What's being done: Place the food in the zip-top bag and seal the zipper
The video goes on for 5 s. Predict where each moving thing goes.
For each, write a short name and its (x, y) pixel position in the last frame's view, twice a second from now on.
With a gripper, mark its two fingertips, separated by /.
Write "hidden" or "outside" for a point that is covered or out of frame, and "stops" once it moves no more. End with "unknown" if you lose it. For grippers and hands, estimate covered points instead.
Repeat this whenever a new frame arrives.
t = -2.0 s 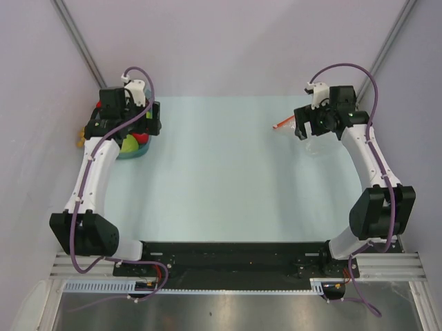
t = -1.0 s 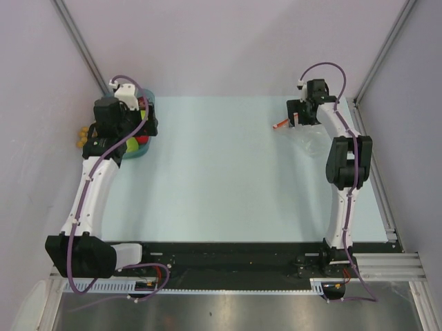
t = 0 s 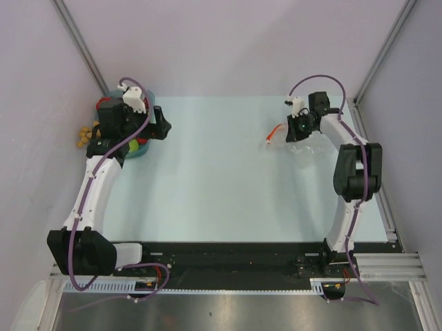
clear zip-top bag with orange zipper: (301, 140) (272, 119) (257, 125) (248, 131) (236, 139) (238, 143) (243, 142) (251, 144) (255, 154) (247, 171) (245, 171)
robot's left gripper: (148, 123)/(170, 125) (183, 123)/(196, 120) (215, 124)/(221, 122) (225, 127)/(225, 127) (230, 133)/(230, 133) (234, 142)/(234, 142) (240, 137)/(240, 137) (237, 135)/(237, 135) (221, 155)/(221, 155) (191, 141)/(208, 140) (106, 118)/(128, 113)
robot's right gripper: (286, 140)/(286, 140) (268, 126)/(268, 126) (252, 138)/(252, 138) (245, 144)/(245, 144) (250, 148)/(265, 127) (252, 139)/(266, 135) (245, 142)/(259, 138) (268, 139)/(268, 139) (271, 165)/(271, 165) (259, 164)/(259, 164) (255, 164)/(255, 164)

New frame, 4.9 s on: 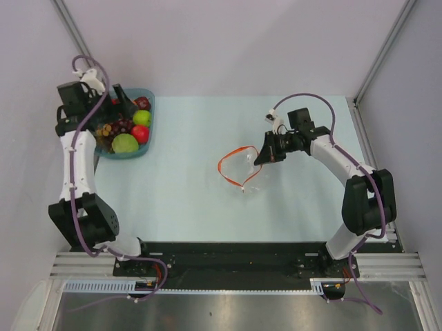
clear zip-top bag with orange zipper: (245, 171) (246, 171) (246, 170) (247, 170) (244, 167) (239, 166) (238, 169) (239, 165) (236, 155) (219, 162) (228, 164)
pale green cabbage: (125, 144) (125, 144) (125, 144) (125, 144) (137, 128) (199, 132) (229, 170) (227, 159) (231, 149) (216, 167) (237, 167)
robot's left gripper: (118, 112)/(138, 108) (111, 138)/(132, 134) (115, 140)/(136, 140) (125, 141)/(127, 141) (128, 123)/(134, 122) (209, 115)/(212, 122) (231, 164)/(233, 171) (224, 152)/(230, 159) (226, 136)/(234, 136) (208, 136)/(228, 142) (204, 137)/(212, 142)
robot's right gripper: (255, 163)/(255, 163) (256, 162)/(256, 162) (257, 162)/(257, 162) (257, 162)/(257, 162) (255, 159)/(255, 159) (248, 156)/(248, 156) (246, 158)/(246, 158) (242, 157)/(242, 157) (230, 136)/(230, 136) (231, 137)/(231, 137) (232, 143)/(232, 143)

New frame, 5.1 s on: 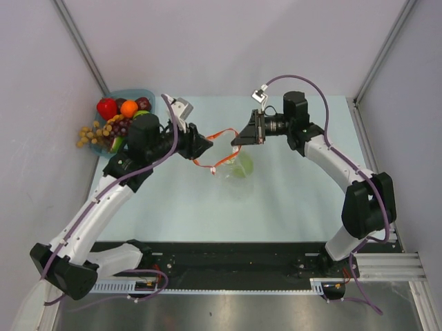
clear zip-top bag with orange zipper: (230, 164) (218, 165) (217, 170) (222, 170) (222, 169) (222, 168) (222, 168) (222, 169) (222, 171) stops
pale green cabbage: (241, 165) (218, 174) (210, 180) (218, 175) stops
bright red apple: hidden hidden (140, 134) (140, 134) (140, 134) (140, 136) (139, 139) (145, 119) (196, 136) (215, 160) (220, 180)
robot's left gripper: (204, 137)/(212, 142) (186, 148)/(200, 150) (209, 155)/(209, 155) (153, 124)/(171, 122) (126, 134)/(144, 123) (126, 137)/(142, 125) (133, 140)/(146, 131) (125, 119)/(140, 111) (197, 126)/(212, 134) (216, 152)/(227, 164) (215, 155)/(227, 171)
robot's right gripper: (232, 143)/(232, 143) (232, 147)/(232, 147) (239, 154)/(239, 154) (243, 156)/(243, 156) (240, 151)/(240, 151) (237, 149)/(237, 149) (237, 150)/(237, 150) (237, 151)/(237, 151) (234, 154)/(234, 154) stops

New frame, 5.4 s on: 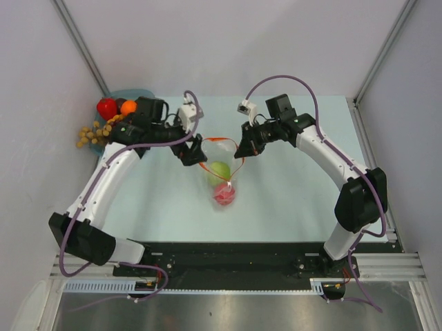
orange: (128, 108) (128, 108) (128, 108) (128, 108) (128, 108) (128, 103) (168, 111) (209, 138) (211, 169) (211, 181) (212, 183)
robot's left gripper: (195, 140)/(206, 158) (128, 118)/(149, 112) (102, 122)/(123, 115) (120, 115)/(138, 115) (118, 105)/(138, 104) (124, 110)/(138, 109) (150, 91)/(164, 95) (207, 137)/(215, 148) (185, 117)/(201, 126) (141, 110)/(160, 108) (134, 117)/(152, 111)
robot's right gripper: (235, 156)/(235, 156) (239, 153)/(239, 153) (240, 151)/(240, 151) (240, 151)/(240, 151) (238, 150)/(238, 150) (238, 149)/(238, 149) (233, 153)/(233, 153) (229, 154)/(229, 154) (228, 154)/(228, 154) (229, 149)/(229, 149) (229, 148)/(229, 148)

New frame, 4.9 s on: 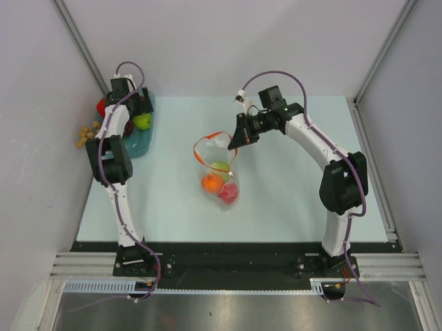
green apple: (142, 121) (141, 122) (140, 126) (137, 126) (158, 114) (193, 131) (220, 163) stops
robot's left gripper: (133, 115)/(152, 110) (131, 117)/(143, 112) (132, 122)/(149, 118) (132, 126)/(146, 123) (127, 101)/(143, 99) (206, 125)/(219, 134) (198, 126)/(215, 136) (117, 112)/(136, 108) (110, 129)/(130, 124) (110, 129)/(129, 129) (126, 124)/(126, 124)

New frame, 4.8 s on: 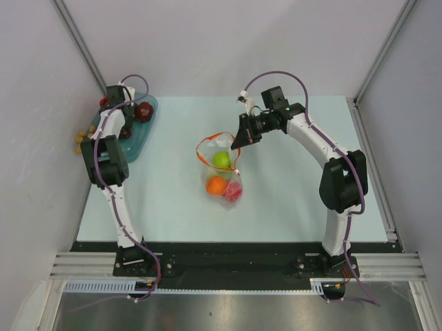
clear zip-top bag with orange zipper: (220, 168) (220, 168) (220, 168) (220, 169) (220, 171) (221, 172) (222, 174) (223, 176) (223, 177) (228, 177) (229, 180)
pale green cabbage: (220, 172) (220, 172) (220, 172) (220, 172) (220, 172) (220, 174) (221, 175) (222, 176) (222, 177) (226, 177) (226, 179)
bright red apple: (232, 191) (232, 191) (232, 191) (232, 191) (232, 191) (232, 191) (234, 194) (238, 191) (240, 190) (236, 198) (241, 196)
orange: (216, 185) (216, 185) (216, 186) (216, 186) (216, 187) (216, 188) (218, 188) (219, 189) (220, 190) (218, 196) (226, 199)
green apple: (222, 160) (222, 160) (222, 160) (222, 161) (222, 163) (222, 167) (224, 170) (228, 169) (229, 169) stops
bunch of purple grapes: (120, 131) (124, 131) (135, 124) (150, 110) (190, 119) (222, 152) (220, 157) (218, 182) (218, 189) (231, 188) (230, 193)
robot's left gripper: (121, 125)/(128, 126) (128, 125)/(128, 125) (131, 118)/(131, 118) (141, 99)/(141, 99) (203, 95)/(203, 95) (228, 137)/(228, 137) (227, 144)/(227, 144) (211, 149)/(216, 166) (208, 174)/(203, 197) (219, 173)/(219, 173) (215, 195)/(214, 202)
robot's right gripper: (232, 148)/(232, 148) (232, 148)/(232, 148) (232, 148)/(232, 148) (232, 149)/(232, 149) (232, 150)/(232, 150) (234, 152)/(234, 152) (234, 156)/(234, 156) stops

